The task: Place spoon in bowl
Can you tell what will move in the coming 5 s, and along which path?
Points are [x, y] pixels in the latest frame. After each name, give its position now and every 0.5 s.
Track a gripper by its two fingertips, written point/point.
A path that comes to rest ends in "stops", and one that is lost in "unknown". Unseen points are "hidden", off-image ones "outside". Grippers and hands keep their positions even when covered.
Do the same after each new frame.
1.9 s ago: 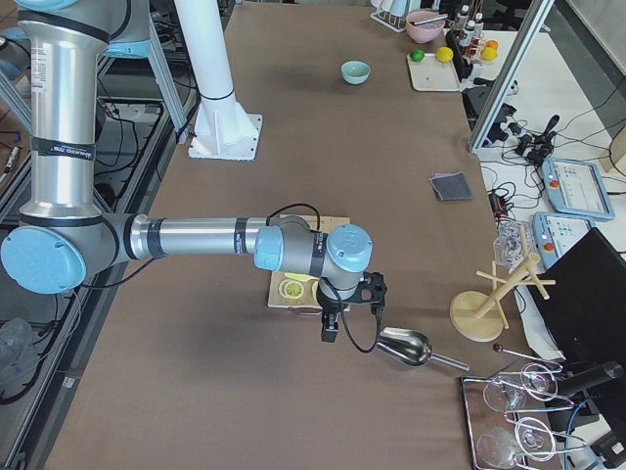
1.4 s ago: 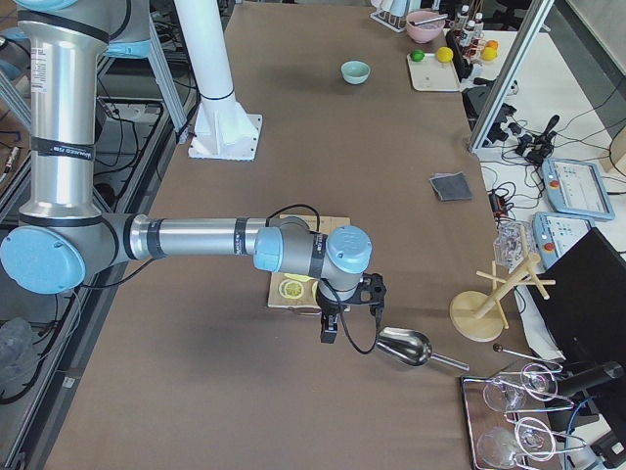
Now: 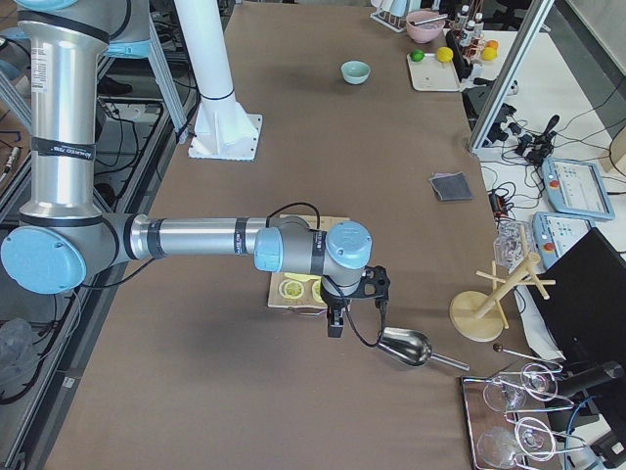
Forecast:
mint green bowl: [355, 72] [355, 72] [355, 72] [355, 72] [355, 72] [355, 72] [354, 72] [353, 71] [351, 80] [349, 95] [343, 110]
robot's left gripper: outside outside [357, 0]/[355, 8] [359, 29]/[357, 37] [357, 48]/[354, 56] [357, 58]/[354, 66] [357, 63]/[354, 69] [353, 67]/[353, 68] [354, 70]/[354, 70] [343, 92]/[343, 92] [329, 116]/[329, 117]
robot's right gripper: [331, 295]/[331, 329] [332, 291]/[332, 325] [335, 271]/[336, 305] [336, 261]/[343, 293] [335, 246]/[343, 277] [334, 229]/[342, 258] [331, 223]/[340, 251] [332, 224]/[341, 252] [332, 216]/[338, 243] [326, 216]/[330, 238] [325, 220]/[329, 241]

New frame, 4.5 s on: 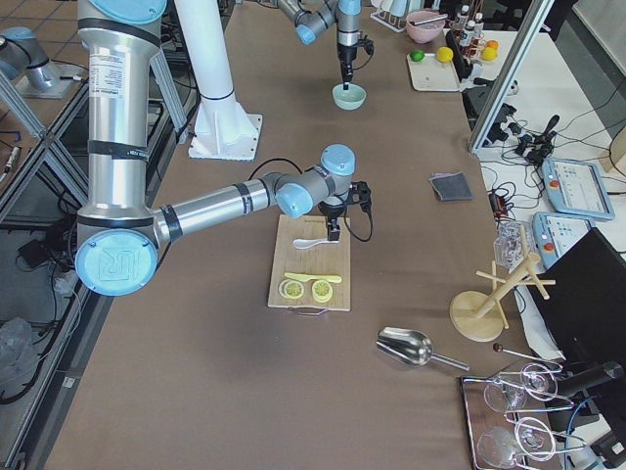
white spoon: [313, 243] [313, 243] [313, 243] [314, 240] [315, 234] [321, 207] [331, 165] [339, 129] hidden hidden hidden
mint green bowl: [349, 96] [343, 111] [337, 125] [333, 134] [333, 136] [333, 137] [333, 137] [333, 137] hidden hidden hidden
robot's left gripper: [342, 93]/[342, 94] [329, 117]/[329, 118] [327, 125]/[328, 125] [327, 126]/[328, 126] [330, 120]/[333, 127] [343, 95]/[345, 104] [355, 65]/[356, 74] [359, 60]/[359, 70] [359, 60]/[359, 70] [361, 57]/[361, 67] [367, 32]/[364, 41]
robot's right gripper: [325, 216]/[329, 239] [325, 220]/[329, 241] [326, 227]/[330, 245] [325, 235]/[327, 245] [325, 237]/[326, 241] [342, 198]/[343, 202] [359, 148]/[358, 151] [356, 129]/[355, 133] [355, 126]/[352, 134] [362, 132]/[357, 150] [367, 175]/[367, 198]

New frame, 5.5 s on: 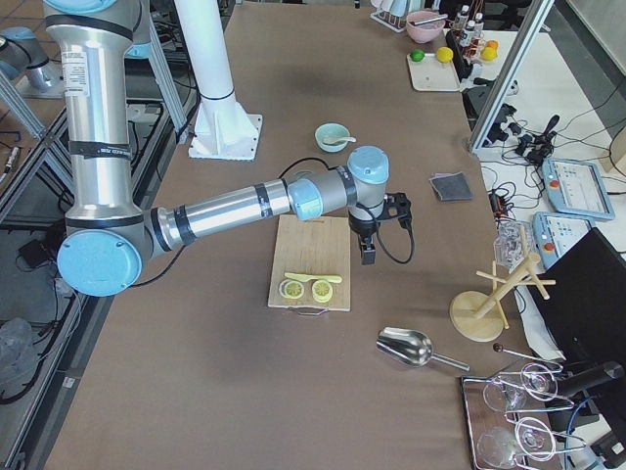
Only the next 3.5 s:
robot's left gripper: [361, 4]/[356, 12] outside outside outside/[346, 1] outside outside outside outside
robot's right gripper: [360, 230]/[365, 258] [352, 269]/[359, 301] [342, 294]/[346, 329] [338, 304]/[341, 340] [337, 309]/[340, 345] [338, 306]/[341, 343] [337, 309]/[340, 346] [335, 310]/[339, 347]

